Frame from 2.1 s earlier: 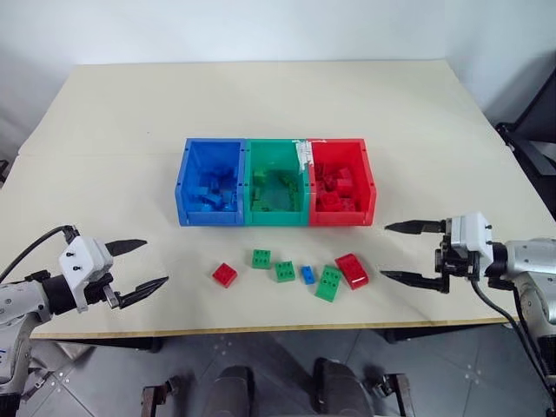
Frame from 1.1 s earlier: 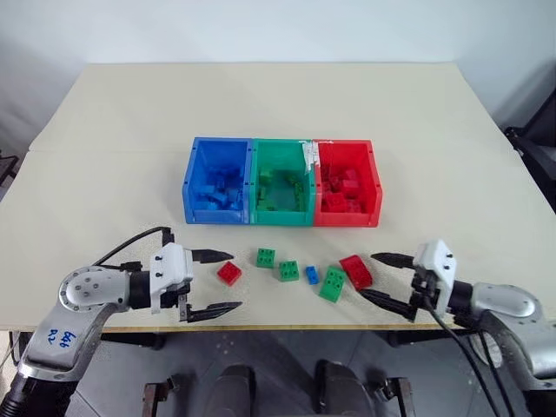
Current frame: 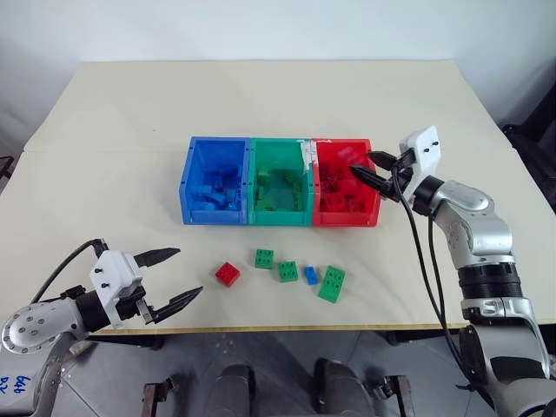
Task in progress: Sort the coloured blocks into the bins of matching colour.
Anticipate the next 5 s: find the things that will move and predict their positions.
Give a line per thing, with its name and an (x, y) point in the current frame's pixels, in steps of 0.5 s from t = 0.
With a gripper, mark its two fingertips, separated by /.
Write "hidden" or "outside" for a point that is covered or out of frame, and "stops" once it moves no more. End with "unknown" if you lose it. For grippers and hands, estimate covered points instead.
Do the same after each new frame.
large red block: (351, 159) (345, 163) (340, 162) (340, 163) hidden hidden (334, 163) (332, 163) (332, 163) (325, 162) (321, 161)
long green block: (331, 284) (334, 285) (329, 282) (328, 279) (296, 175) (276, 182) (268, 191) (267, 192) (267, 192) (260, 190) hidden
small blue block: (311, 275) (312, 276) (309, 275) (309, 275) (302, 275) (307, 275) (306, 275) (304, 275) (289, 256) (247, 207) (199, 200)
square green block: (288, 271) (289, 272) (286, 270) (287, 271) (280, 271) (284, 272) (283, 272) (282, 271) (282, 272) (276, 273) (274, 274)
square green block: (264, 259) (266, 259) (262, 258) (263, 258) (255, 260) (260, 260) (259, 260) (259, 260) (258, 260) (252, 262) (249, 262)
small red block: (228, 275) (230, 274) (226, 274) (227, 274) (219, 277) (223, 276) (223, 276) (222, 276) (222, 277) (216, 279) (212, 281)
left gripper: (181, 250)/(203, 287) (207, 238)/(224, 280) (232, 249)/(243, 293) (208, 255)/(223, 297) (170, 255)/(196, 289) (170, 250)/(197, 285) (208, 242)/(227, 280) (214, 259)/(228, 301) (183, 269)/(203, 308) (153, 267)/(181, 300) (138, 271)/(172, 301)
right gripper: (365, 154)/(349, 167) (382, 196)/(365, 230) (334, 255)/(333, 295) (325, 262)/(322, 295) (303, 160)/(286, 190) (308, 178)/(292, 211) (341, 225)/(335, 265) (327, 255)/(325, 287) (289, 247)/(288, 265) (251, 198)/(245, 218) (211, 165)/(194, 191)

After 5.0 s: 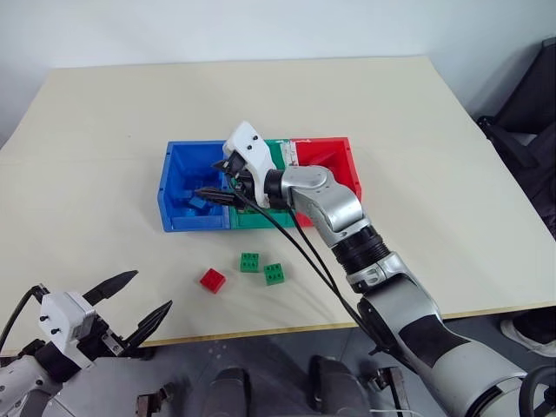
large red block: (321, 161) (324, 162) (327, 162) (333, 163) (336, 164) (333, 164) (330, 164) (332, 164) (329, 164) (331, 164) (335, 164)
long green block: hidden (259, 192) (261, 192) (267, 192) stops
small blue block: (199, 200) (201, 200) (204, 199) (210, 198) (214, 197) (211, 198) (208, 199) (211, 199) (208, 200) (209, 199) (213, 199)
square green block: (274, 274) (276, 274) (276, 273) (282, 274) (290, 272) (285, 243) (281, 213) (282, 195) stops
square green block: (249, 262) (251, 262) (253, 262) hidden hidden hidden hidden (249, 270) (247, 271) (248, 269) (255, 248)
small red block: (212, 281) (214, 280) (216, 278) (221, 276) stops
left gripper: (138, 271)/(172, 301) (152, 259)/(180, 291) (206, 240)/(216, 283) (262, 254)/(265, 287) (288, 261)/(292, 281) (243, 246)/(255, 271) (198, 231)/(218, 260) (162, 235)/(186, 267) (248, 244)/(258, 288) (254, 255)/(256, 287) (259, 238)/(262, 258)
right gripper: (211, 165)/(194, 191) (291, 187)/(284, 230) (360, 243)/(356, 288) (370, 247)/(363, 291) (375, 248)/(364, 291) (370, 239)/(359, 282) (365, 230)/(354, 274) (354, 229)/(347, 274) (357, 240)/(353, 284) (365, 252)/(358, 297) (377, 251)/(364, 294)

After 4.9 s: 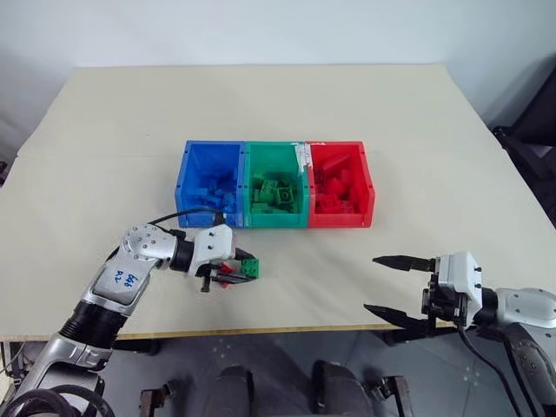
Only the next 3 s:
large red block: (335, 164) (335, 164) (324, 162) (334, 165) (333, 164) (333, 164) (338, 165)
small blue block: (213, 199) hidden (202, 201) (212, 199) (211, 200) (210, 200) hidden
square green block: (284, 195) (284, 195) (273, 189) (282, 189) (281, 189) (281, 189) (286, 189)
square green block: (249, 268) (277, 169) (271, 205) (280, 204) (279, 204) (278, 205) hidden
small red block: (223, 275) (223, 275) (215, 279) (222, 276) (221, 276) (233, 264) (292, 205)
left gripper: (255, 258)/(255, 278) (275, 159)/(289, 178) (218, 178)/(236, 210) (129, 249)/(160, 278) (195, 254)/(220, 281) (228, 249)/(246, 269) (290, 194)/(303, 214)
right gripper: (372, 260)/(363, 305) (399, 216)/(368, 251) (367, 222)/(348, 263) (331, 233)/(331, 281) (338, 244)/(341, 292) (352, 251)/(349, 297) (394, 225)/(367, 260)

